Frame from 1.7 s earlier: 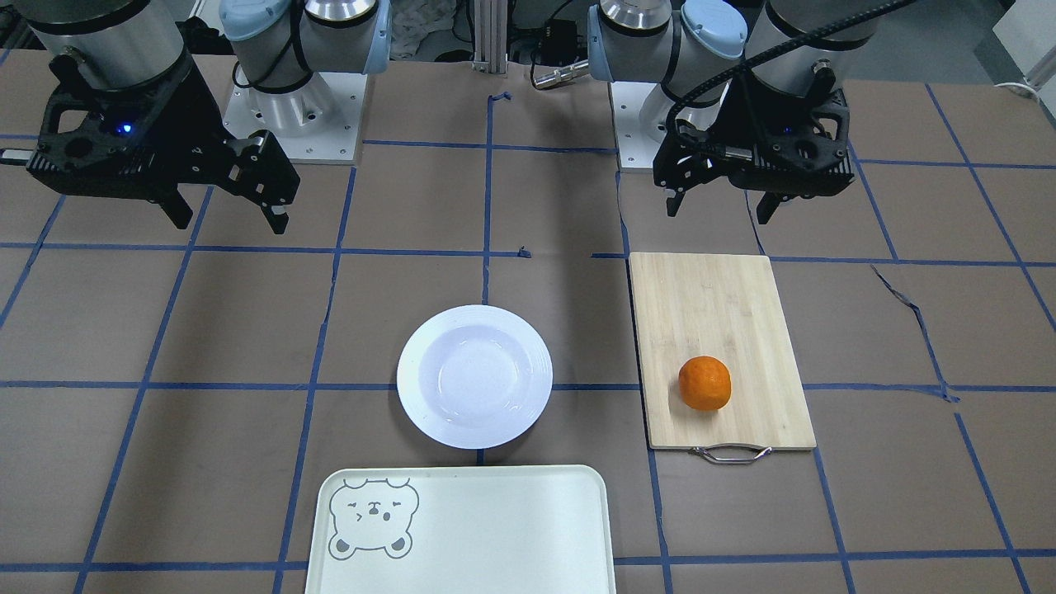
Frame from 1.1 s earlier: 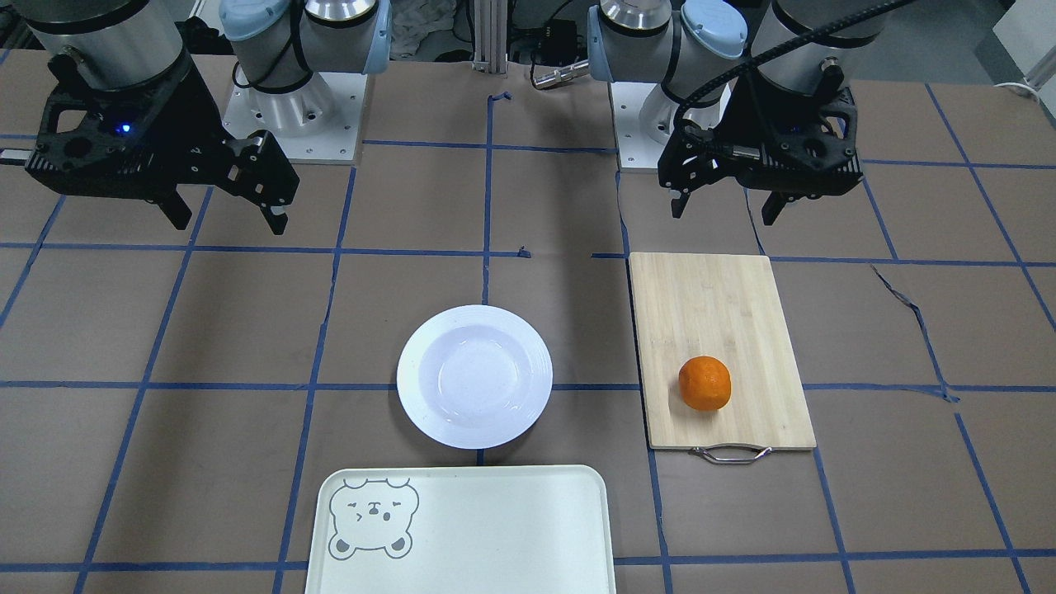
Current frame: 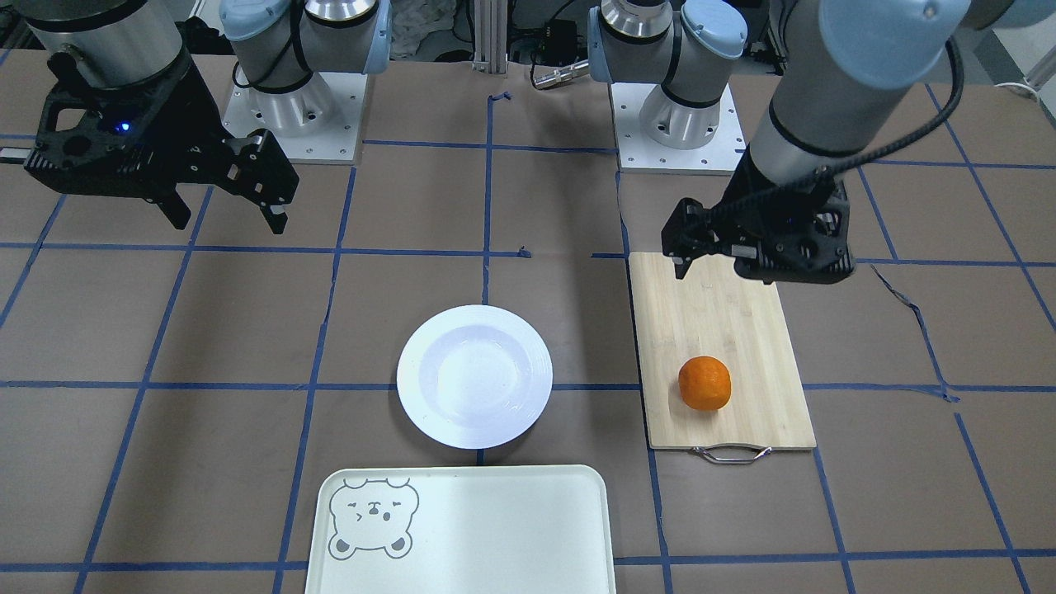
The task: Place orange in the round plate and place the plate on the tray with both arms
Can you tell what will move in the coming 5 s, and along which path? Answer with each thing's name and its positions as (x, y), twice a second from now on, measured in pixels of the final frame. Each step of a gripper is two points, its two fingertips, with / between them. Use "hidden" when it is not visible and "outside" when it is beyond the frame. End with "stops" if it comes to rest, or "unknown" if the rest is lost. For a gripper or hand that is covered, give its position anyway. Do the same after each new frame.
orange: (705, 383) (705, 383) (705, 383) (702, 383) (688, 384) (602, 384) (537, 370) (476, 357) (462, 369) (448, 381) (446, 383)
robot's left gripper: (761, 274)/(682, 270) (750, 368)/(681, 367) (747, 382)/(687, 384) (735, 390)/(681, 390) (717, 395)/(672, 394) (630, 390)/(584, 395) (524, 364)/(479, 374) (505, 360)/(462, 370) (523, 363)/(464, 375) (599, 317)/(530, 322) (670, 237)/(589, 232)
robot's right gripper: (279, 227)/(190, 223) (279, 227)/(191, 223) (278, 227)/(190, 223) (278, 227)/(190, 223) (278, 227)/(190, 223) (278, 227)/(189, 222) (278, 226)/(190, 222) (278, 227)/(190, 222) (277, 233)/(189, 229) (306, 243)/(226, 246) (337, 307)/(278, 314)

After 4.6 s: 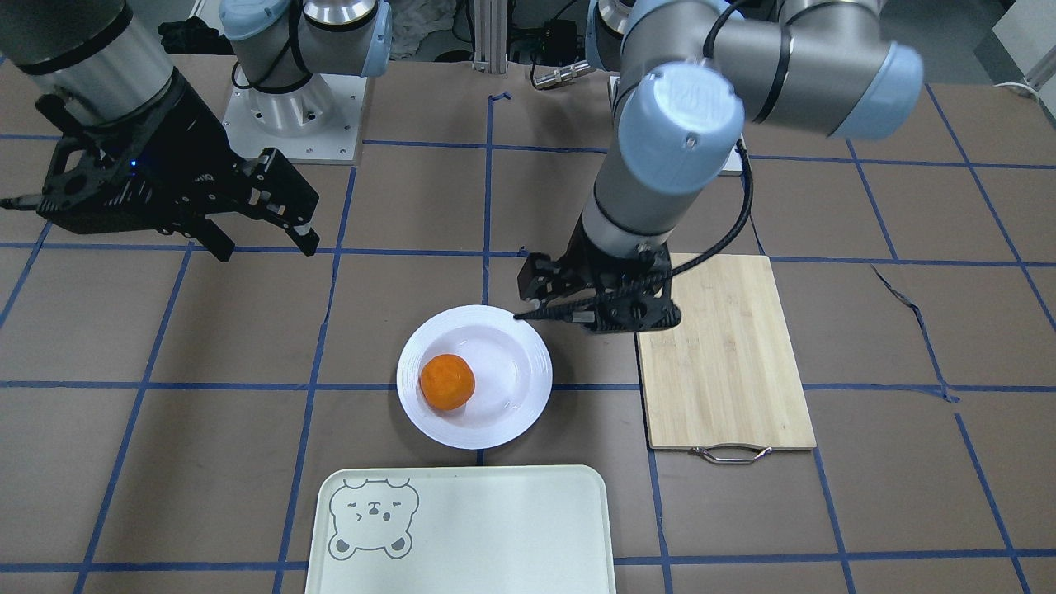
orange: (446, 383) (446, 383) (446, 383) (446, 383) (446, 383) (446, 383) (446, 383) (450, 383) (458, 383) (466, 382) (477, 380)
robot's left gripper: (614, 301)/(543, 305) (675, 234)/(593, 228) (691, 265)/(611, 259) (737, 246)/(657, 243) (740, 235)/(659, 232) stops
robot's right gripper: (311, 249)/(233, 254) (344, 315)/(289, 322) (391, 336)/(354, 346) (415, 340)/(380, 350) (436, 340)/(400, 349) (443, 342)/(408, 351) (452, 341)/(417, 350) (456, 346)/(426, 353) (459, 348)/(435, 354) (457, 349)/(448, 351) (454, 349)/(448, 350)

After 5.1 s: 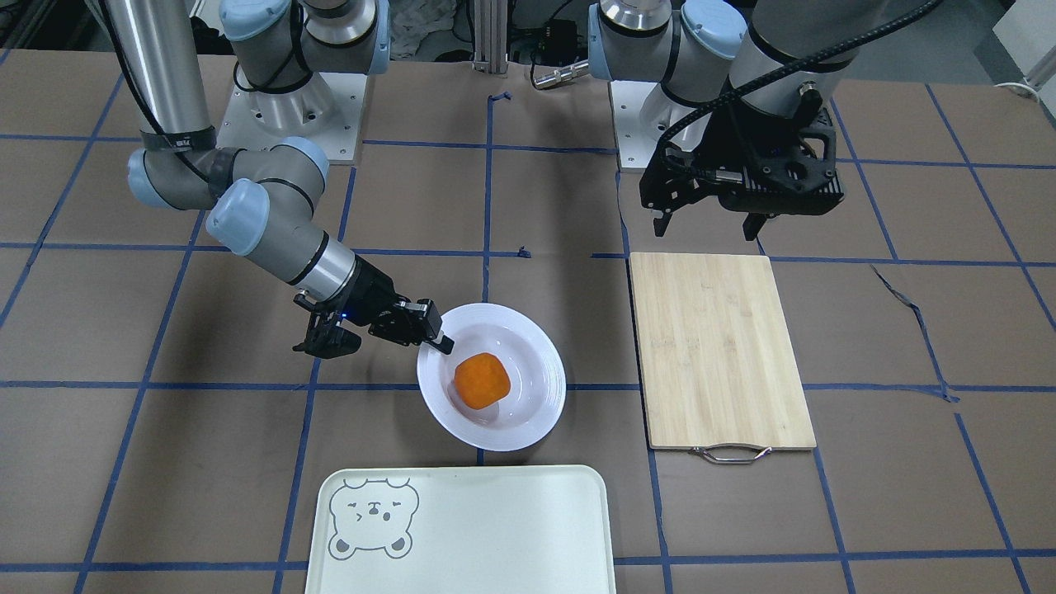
orange: (480, 380) (499, 381) (513, 385) (516, 408) (512, 483) (509, 559) (508, 567) (508, 562) (508, 563) (488, 560) (467, 557)
white round plate: (490, 376) (484, 381) (480, 386) (479, 405) (474, 475) (470, 545) stops
robot's right gripper: (452, 349)/(447, 350) (448, 350)/(444, 351) (441, 352)/(437, 352) (434, 370)/(432, 371) (417, 491)/(415, 490) (416, 548)/(413, 546) (422, 528)/(419, 527) (423, 522)/(421, 521) (424, 526)/(421, 525) (422, 525)/(417, 524) (373, 547)/(350, 541)

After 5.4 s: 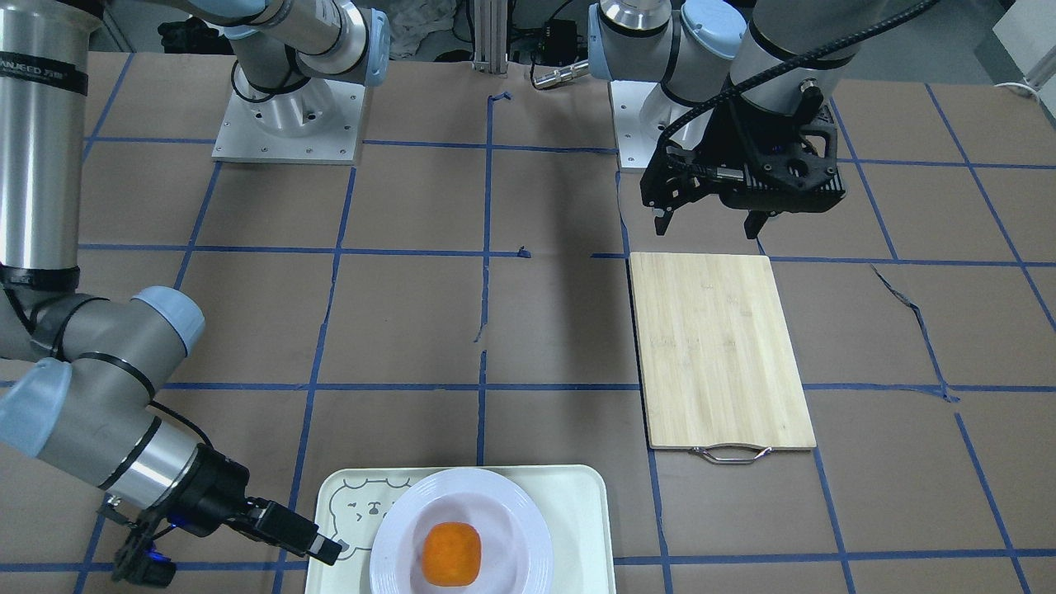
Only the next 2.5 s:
orange: (450, 554) (440, 555) (429, 556) stops
robot's right gripper: (310, 546)/(276, 539) (244, 455)/(184, 447) (300, 321)/(210, 320) (292, 221)/(193, 223) (279, 214)/(180, 219) (285, 206)/(188, 209)

